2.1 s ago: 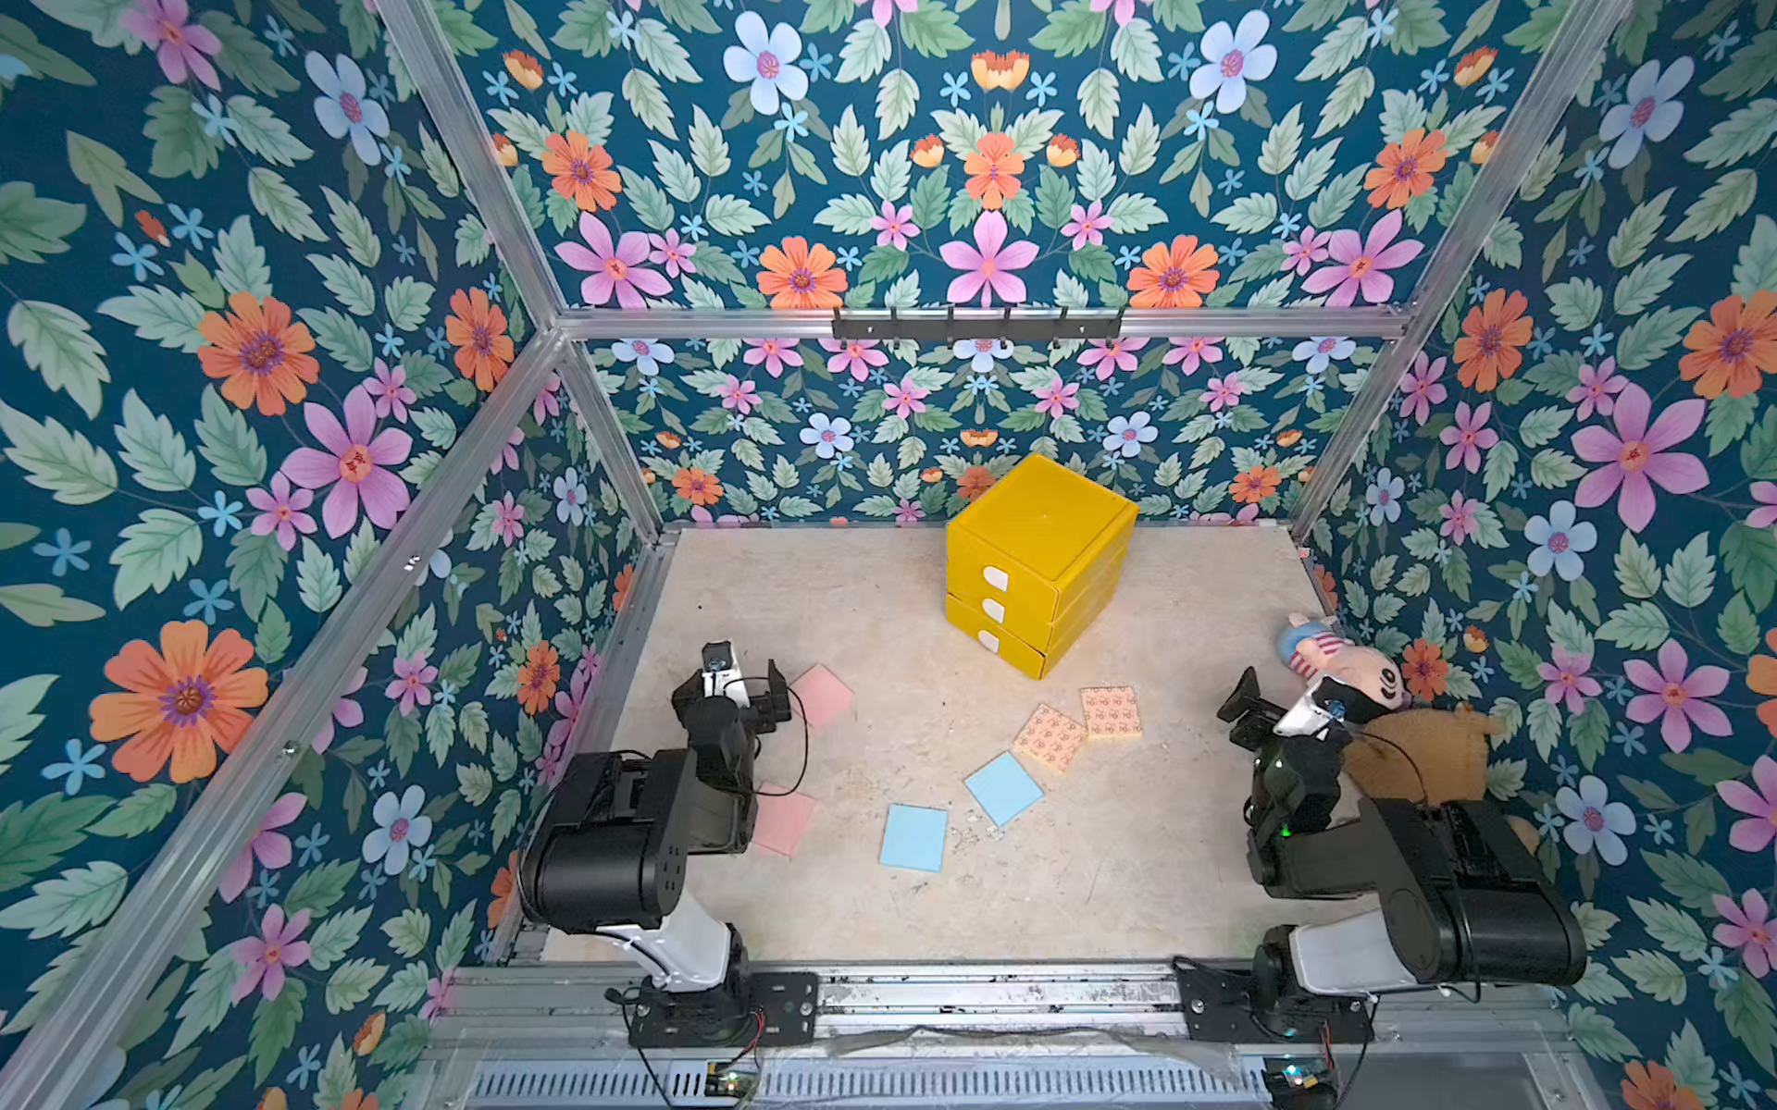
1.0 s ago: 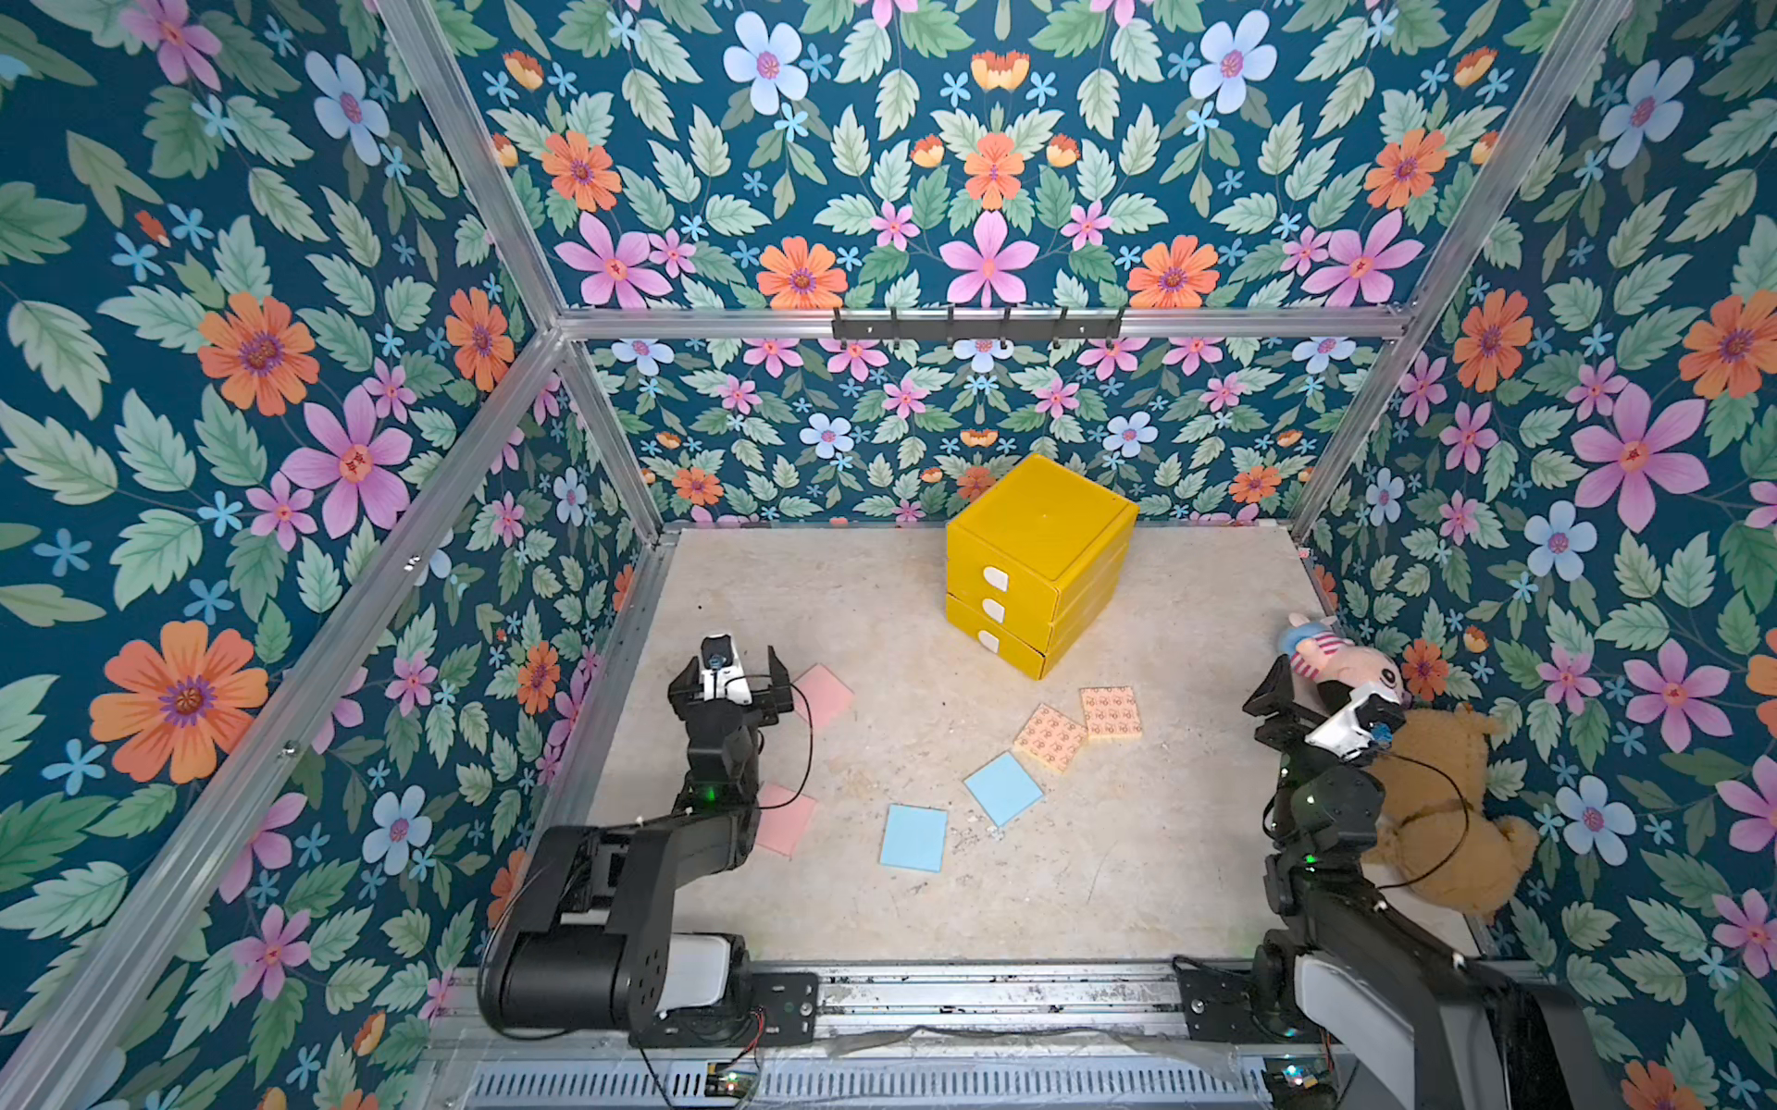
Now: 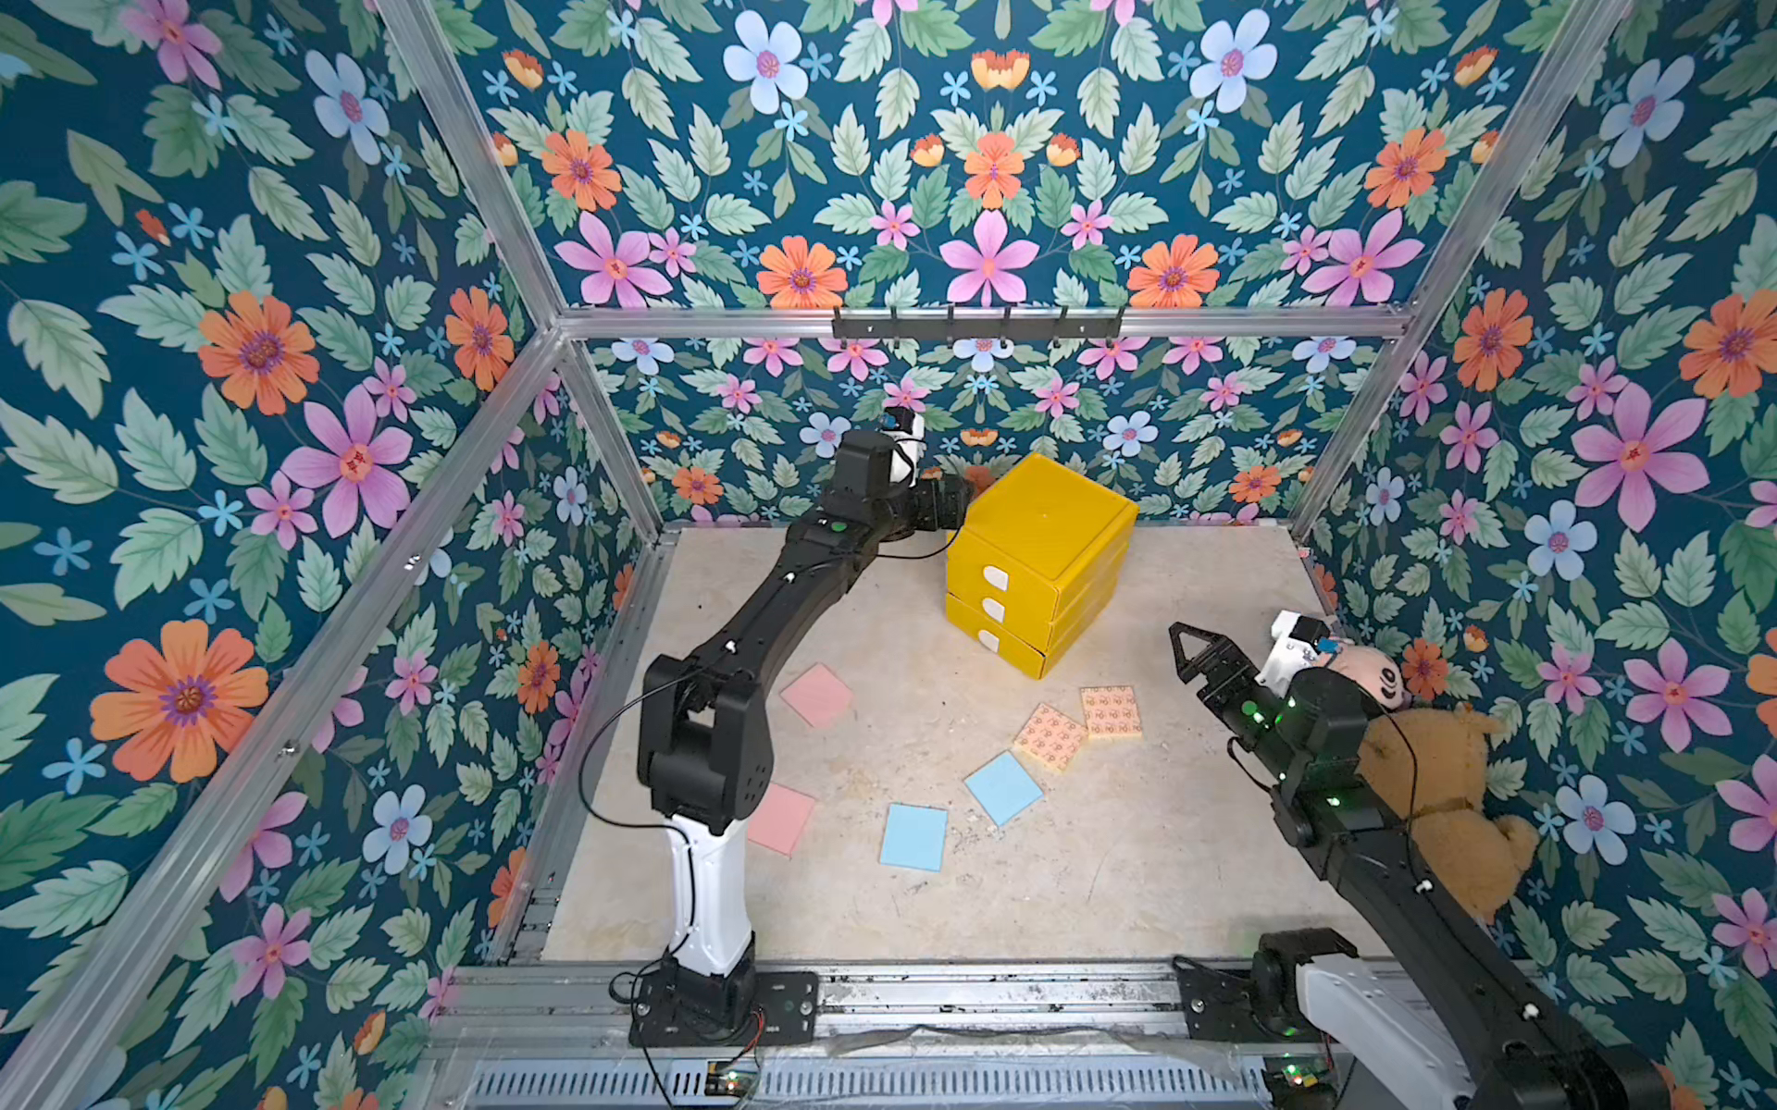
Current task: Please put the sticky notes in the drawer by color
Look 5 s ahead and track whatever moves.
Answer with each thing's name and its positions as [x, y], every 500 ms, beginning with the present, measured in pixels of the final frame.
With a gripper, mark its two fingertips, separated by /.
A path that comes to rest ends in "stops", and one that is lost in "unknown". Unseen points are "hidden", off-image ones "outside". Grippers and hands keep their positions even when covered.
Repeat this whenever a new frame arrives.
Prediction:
yellow drawer cabinet: [1038, 566] [1038, 566] [1041, 569] [1022, 569] [992, 580] stops
left gripper: [972, 488]/[969, 511] [997, 494]/[991, 508] [994, 516]/[986, 530] [980, 538]/[975, 552] [952, 557]/[947, 571] [940, 534]/[937, 554] [936, 550]/[933, 569] stops
right gripper: [1172, 624]/[1225, 638] [1138, 536]/[1188, 541] [1091, 519]/[1136, 511] [1063, 524]/[1088, 519] [1024, 527]/[1049, 514] [1047, 572]/[1061, 584] [1010, 618]/[1022, 643] [979, 599]/[987, 624] [975, 600]/[983, 624] [978, 604]/[987, 626] [983, 613]/[991, 633]

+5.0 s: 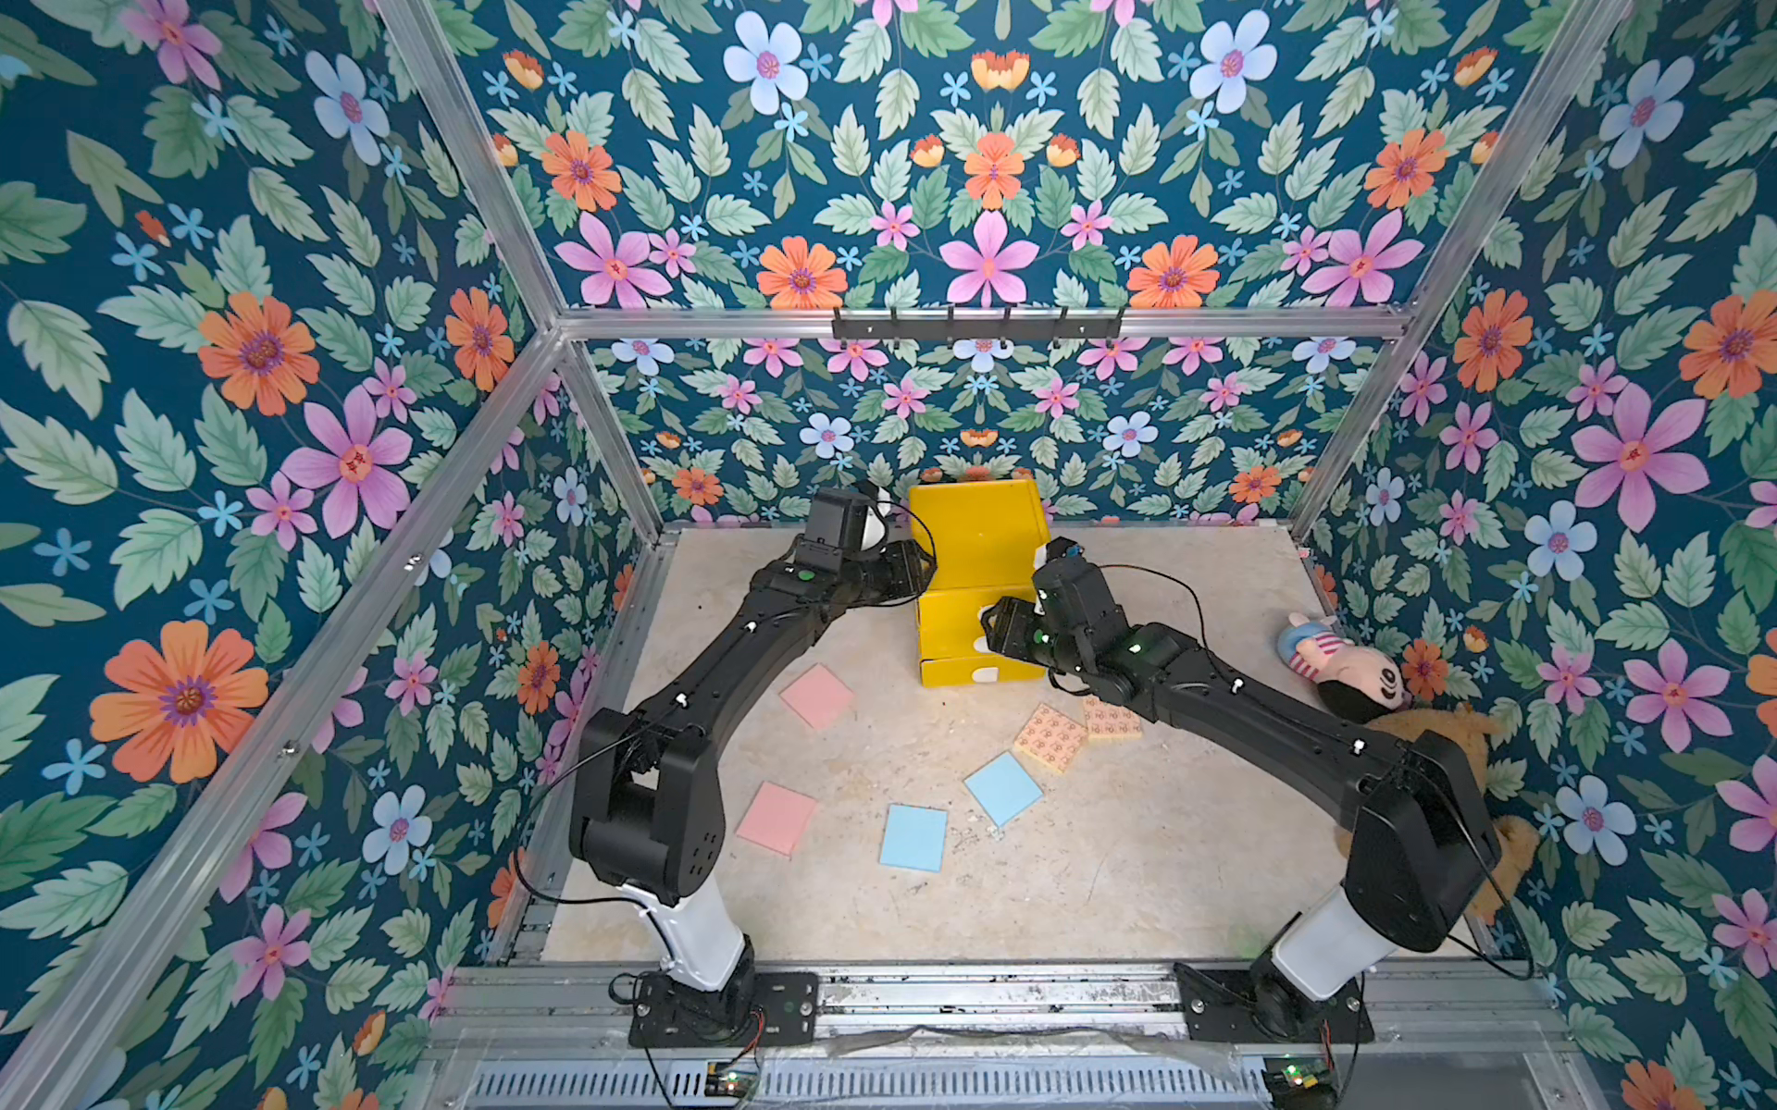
left gripper: [936, 558]/[933, 574] [936, 558]/[933, 574] [936, 559]/[933, 574] [936, 561]/[933, 574] [936, 561]/[933, 574] [934, 561]/[931, 574] [917, 567]/[914, 584] [903, 581]/[900, 601] [901, 592]/[898, 614] [902, 588]/[900, 610] [978, 571]/[968, 592]
right gripper: [983, 613]/[991, 633] [972, 605]/[980, 622] [977, 619]/[983, 633] [989, 644]/[995, 657] [1002, 664]/[1009, 676] [1002, 661]/[1014, 686] [1069, 674]/[1073, 706] [1103, 685]/[1102, 721] [1081, 687]/[1081, 725] [1091, 697]/[1088, 733] [1102, 668]/[1103, 705]

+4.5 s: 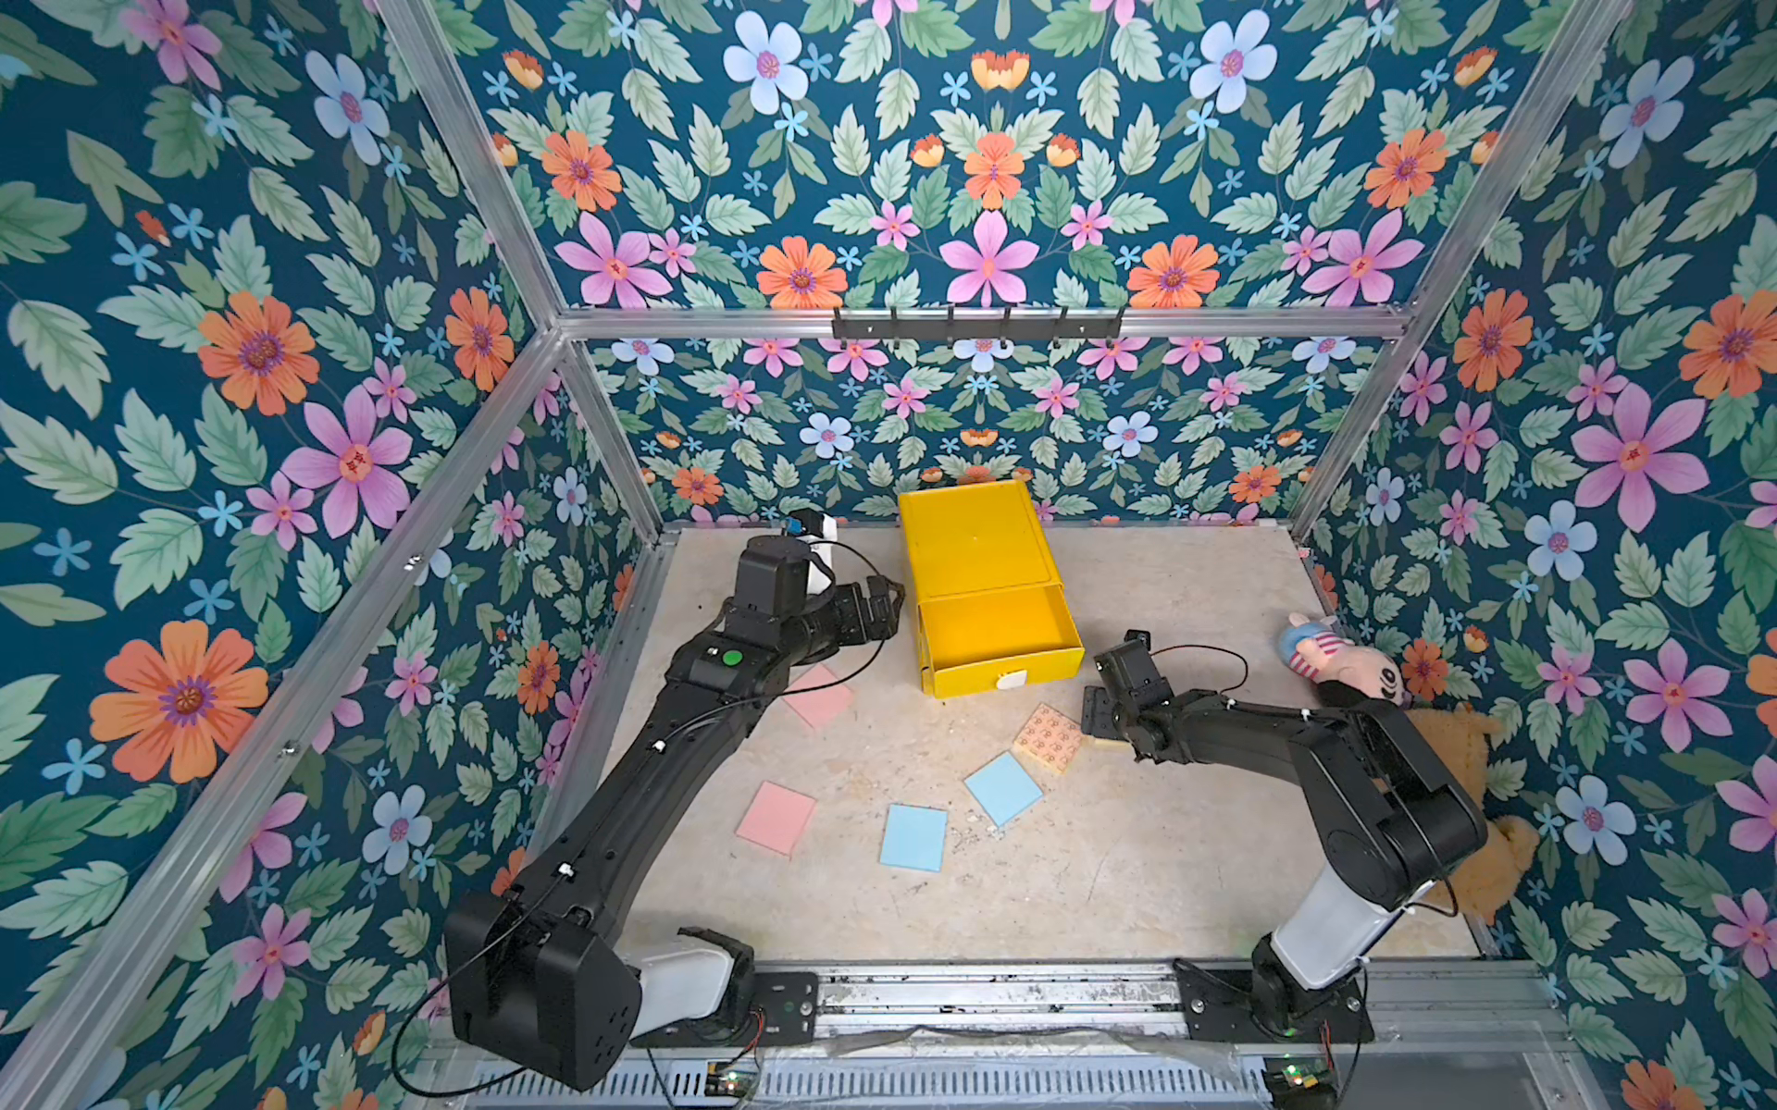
orange patterned sticky note pad: [1108, 719] [1121, 686] [1133, 653] [1143, 633] [1147, 633] [1147, 630] [1130, 610] [1118, 578] [1138, 568] [1136, 574] [1123, 580]
left gripper: [902, 588]/[900, 610] [978, 571]/[968, 592] [1054, 554]/[1036, 574] [1130, 567]/[1109, 590] [1151, 600]/[1131, 618] [1142, 602]/[1135, 610] [1115, 576]/[1111, 585] [1092, 536]/[1088, 547] [1111, 527]/[1104, 539] [1111, 532]/[1100, 548] [1052, 511]/[1032, 553]
right gripper: [1091, 697]/[1088, 733] [1102, 668]/[1103, 705] [1113, 639]/[1118, 677] [1122, 623]/[1129, 663] [1126, 626]/[1135, 670] [1117, 623]/[1133, 674] [1131, 609]/[1153, 667] [1167, 590]/[1176, 635] [1176, 587]/[1165, 606] [1165, 583]/[1164, 595] [1149, 585]/[1150, 596]

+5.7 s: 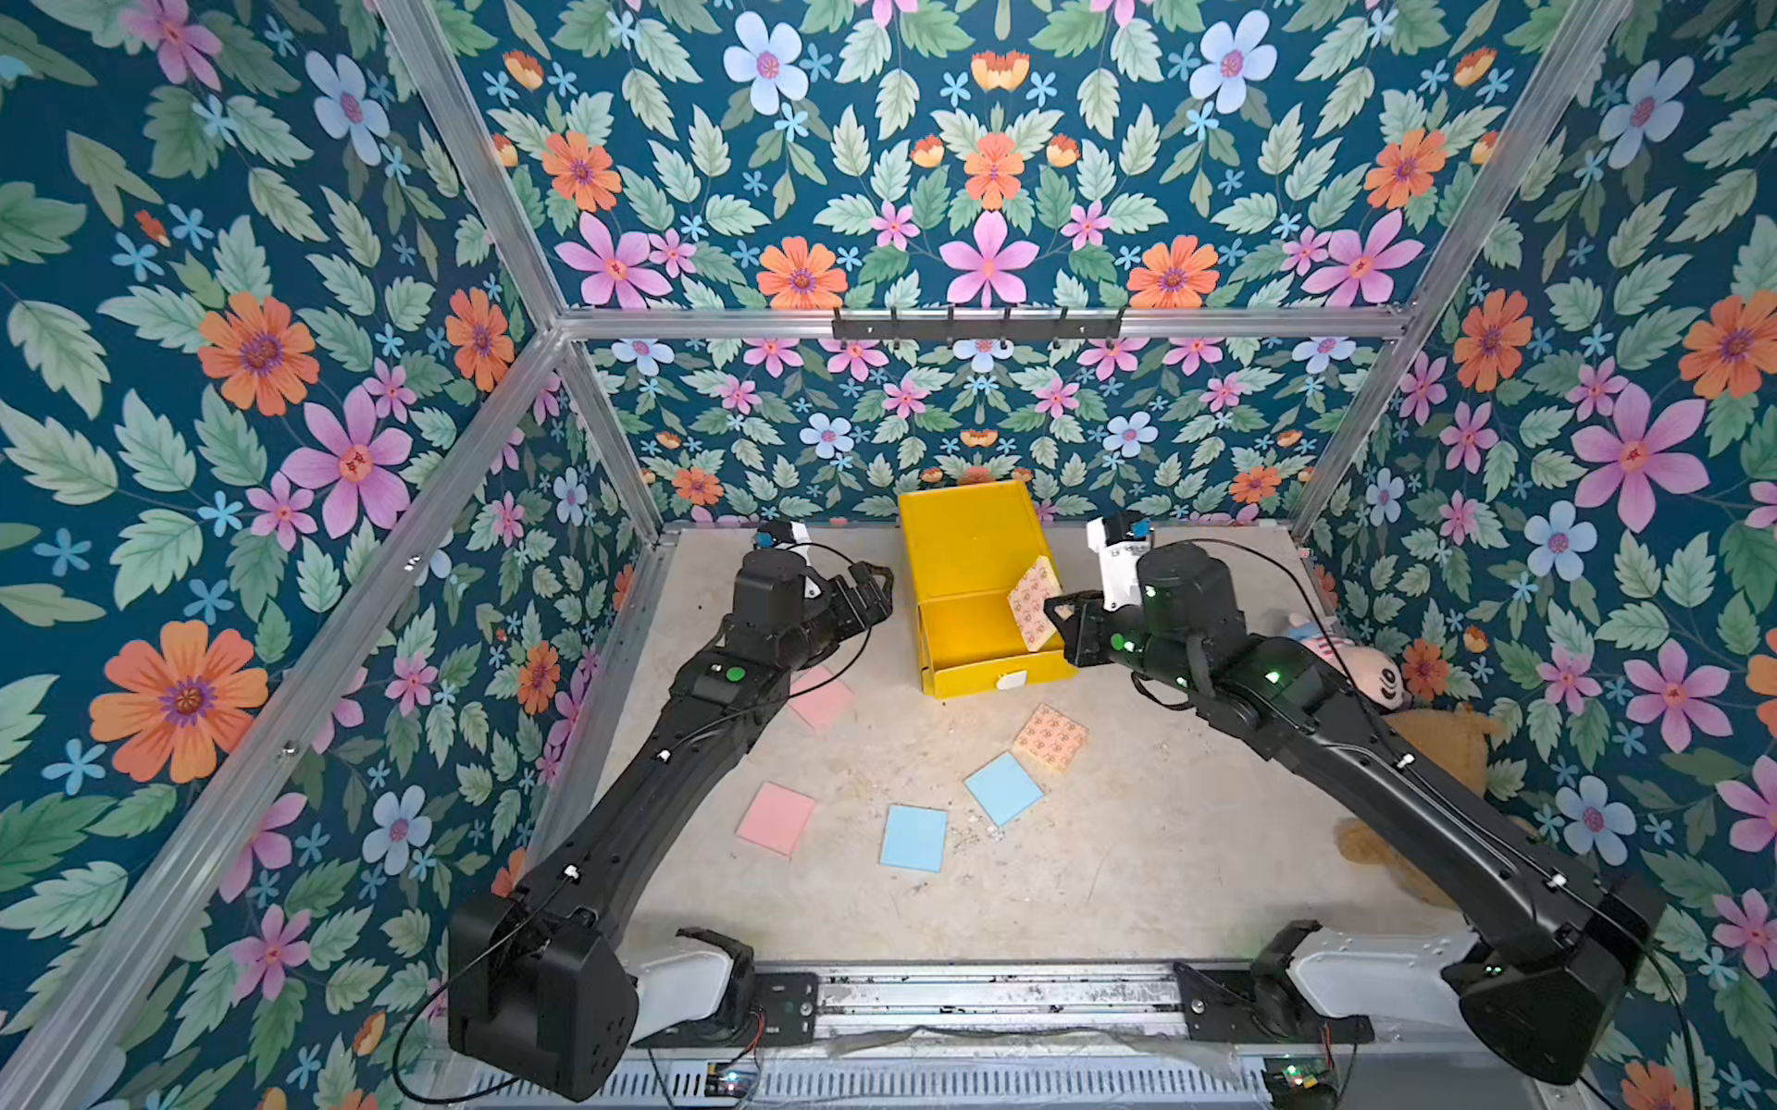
orange patterned sticky note pad: [1036, 602] [1016, 586] [991, 591] hidden hidden [991, 635] stops
right gripper: [1047, 602]/[1052, 613] [1022, 586]/[1027, 597] [997, 597]/[1002, 608] [988, 617]/[996, 628] [979, 637]/[990, 648] [980, 630]/[1002, 639] [1080, 620]/[1096, 662] [1105, 677]/[1123, 711] [1043, 687]/[1071, 719] [1025, 712]/[1058, 743] [1033, 718]/[1059, 751]

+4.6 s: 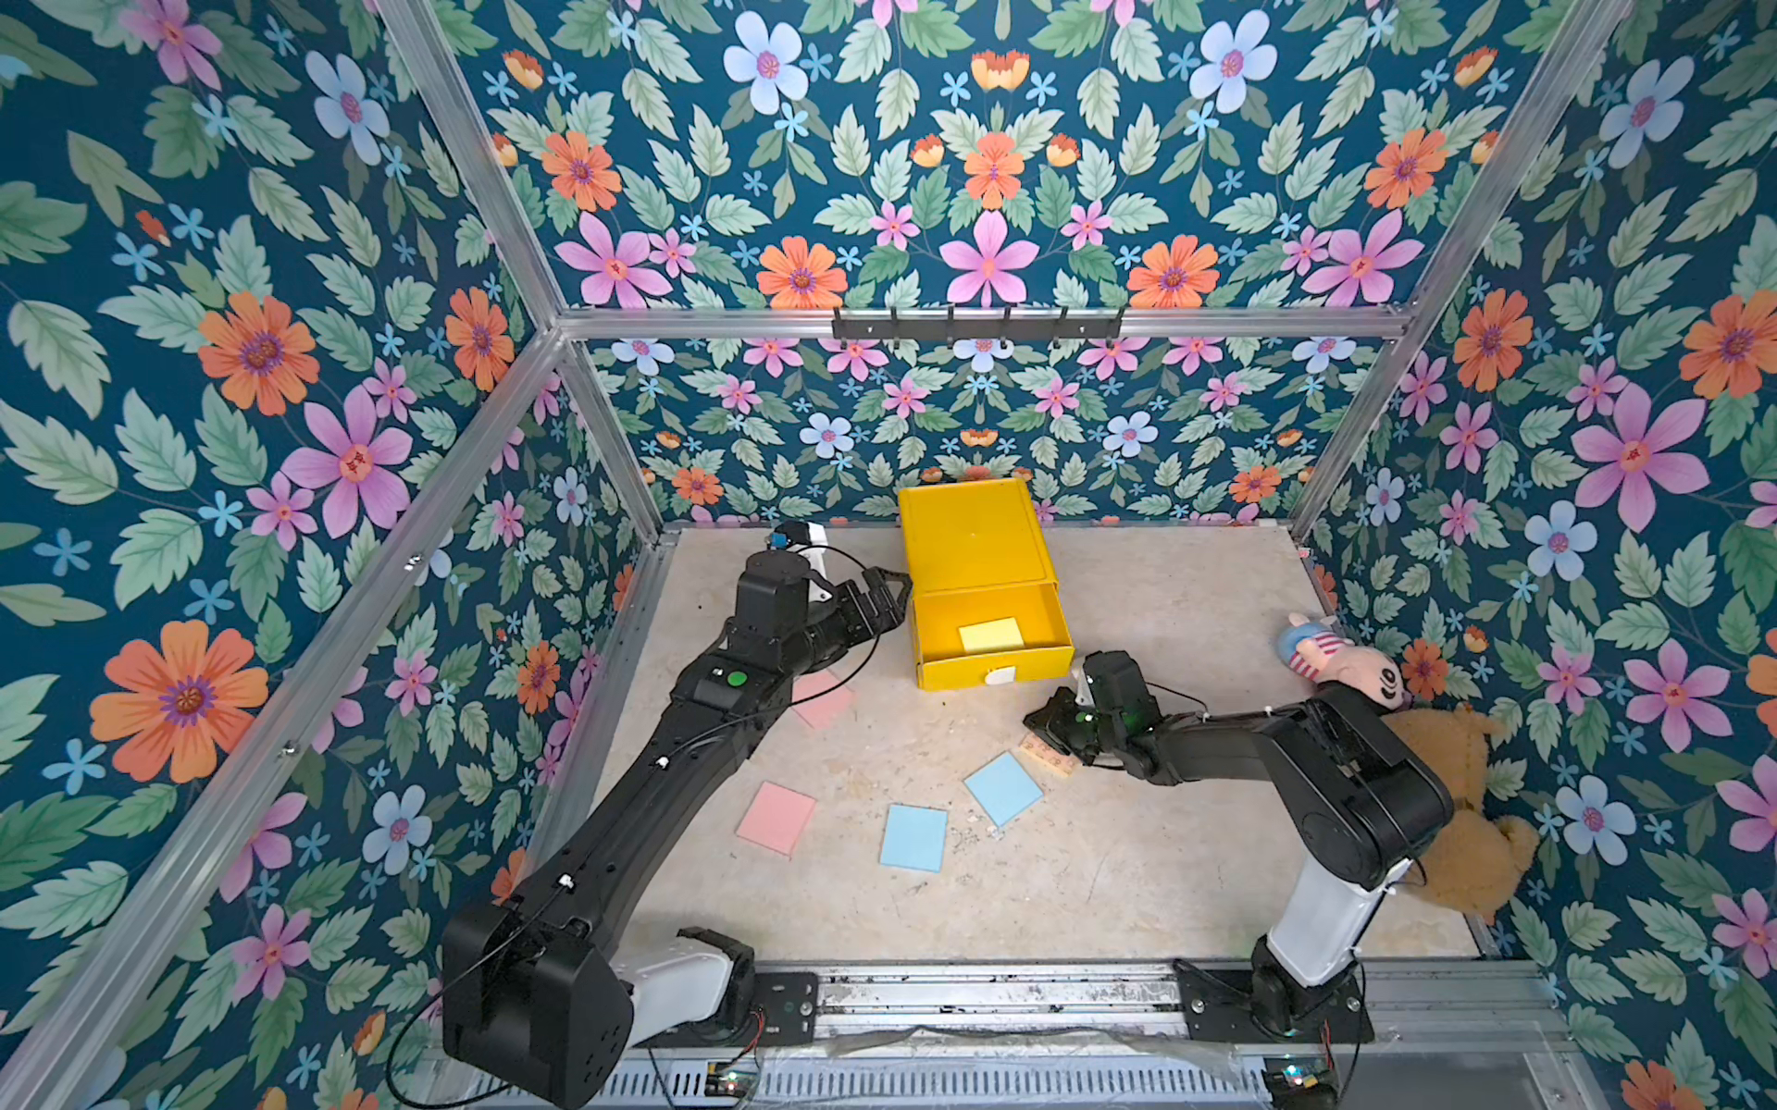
orange patterned sticky note pad: [1052, 741] [1064, 749] [1076, 757] [1083, 762] [1069, 755] hidden hidden hidden hidden hidden [1108, 760]
right gripper: [1025, 719]/[1058, 749] [1035, 718]/[1059, 751] [1044, 717]/[1060, 753] [1047, 717]/[1060, 753] [1034, 726]/[1055, 762] [1052, 730]/[1069, 767] [1051, 723]/[1069, 762] [1049, 716]/[1069, 758] [1039, 727]/[1061, 763] [1066, 724]/[1072, 763] [1072, 722]/[1077, 763]

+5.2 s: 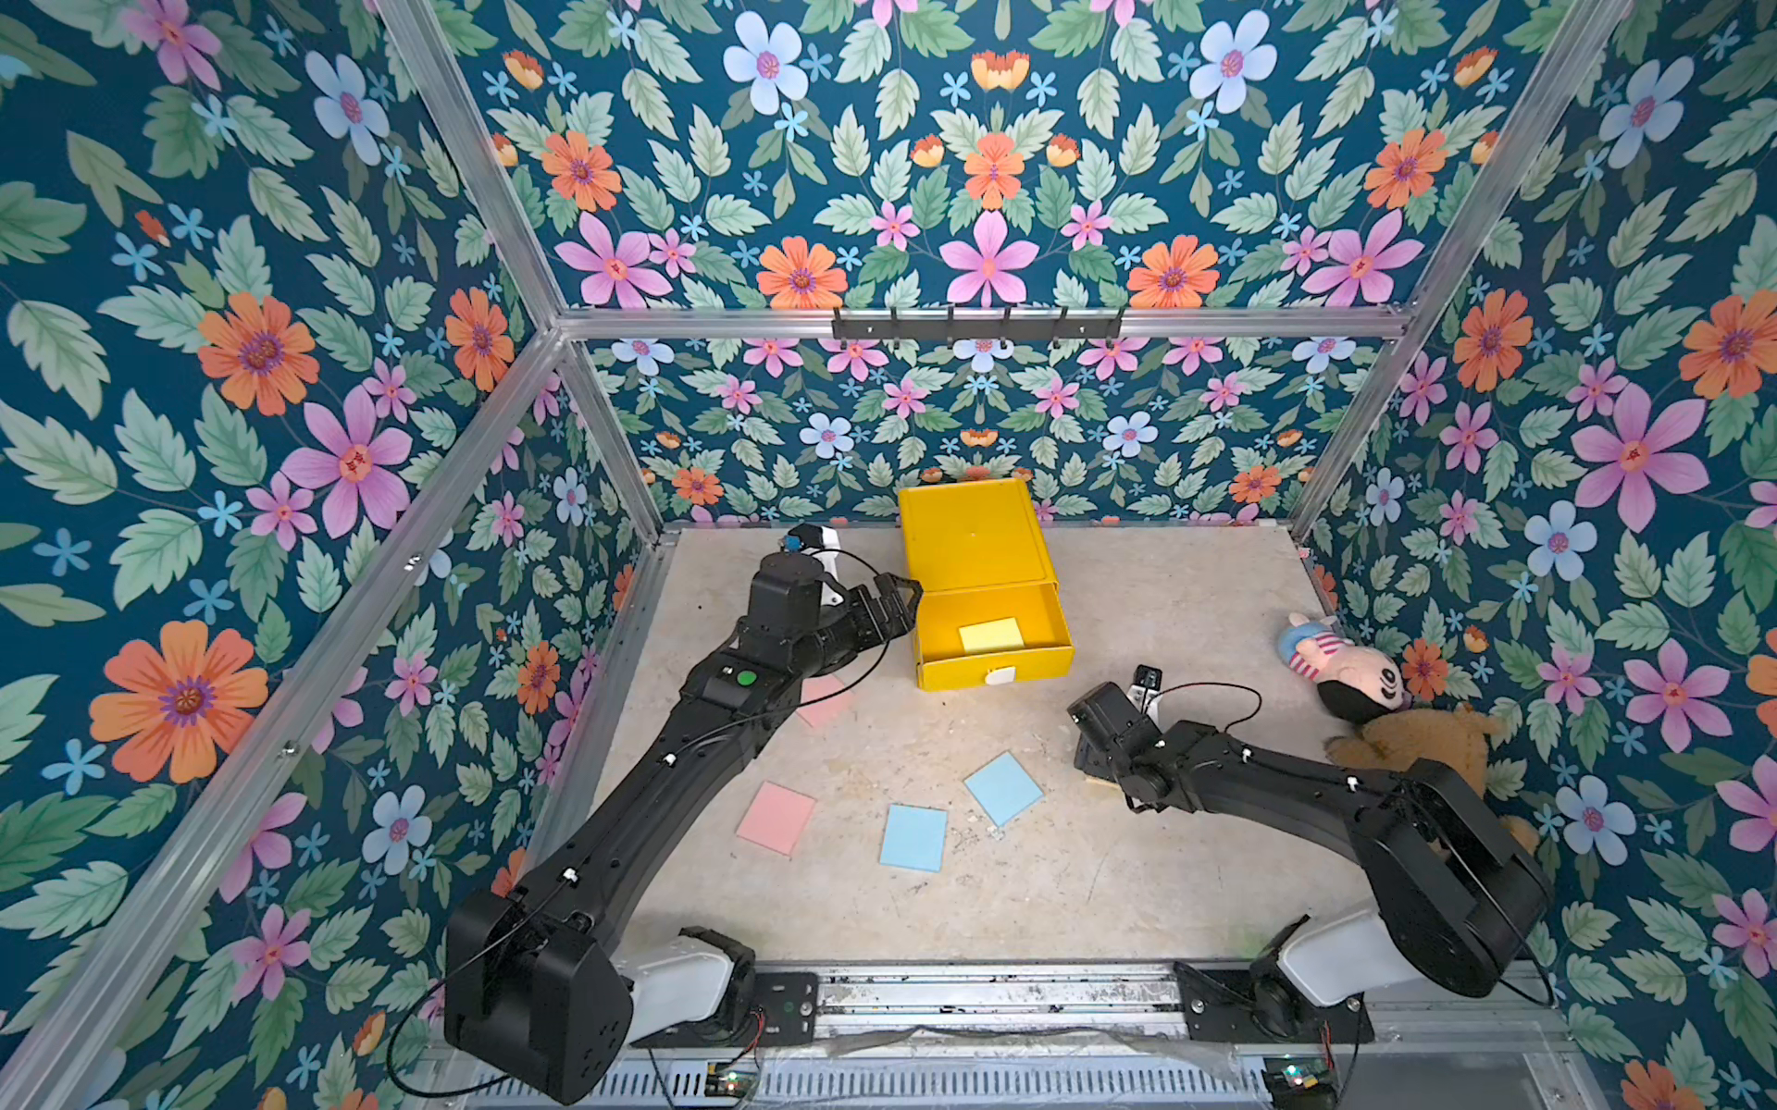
orange patterned sticky note pad: [1108, 760] [1124, 734] [1133, 685] [1129, 687] [1126, 686] [1125, 681] [1098, 615] [1100, 574] [1110, 577] stops
left gripper: [922, 583]/[914, 613] [979, 583]/[962, 617] [1119, 583]/[1091, 619] [1137, 621]/[1107, 651] [1140, 639]/[1117, 661] [1126, 633]/[1119, 646] [1098, 572]/[1092, 584] [1111, 561]/[1105, 572] [1133, 589]/[1125, 597] [1149, 607]/[1138, 612] [1152, 613]/[1141, 616]
right gripper: [1075, 721]/[1080, 763] [1101, 708]/[1099, 747] [1105, 666]/[1119, 716] [1103, 666]/[1121, 720] [1101, 664]/[1120, 721] [1097, 661]/[1117, 721] [1135, 612]/[1157, 681] [1177, 564]/[1203, 636] [1179, 549]/[1207, 619] [1160, 564]/[1185, 619] [1147, 574]/[1172, 619]

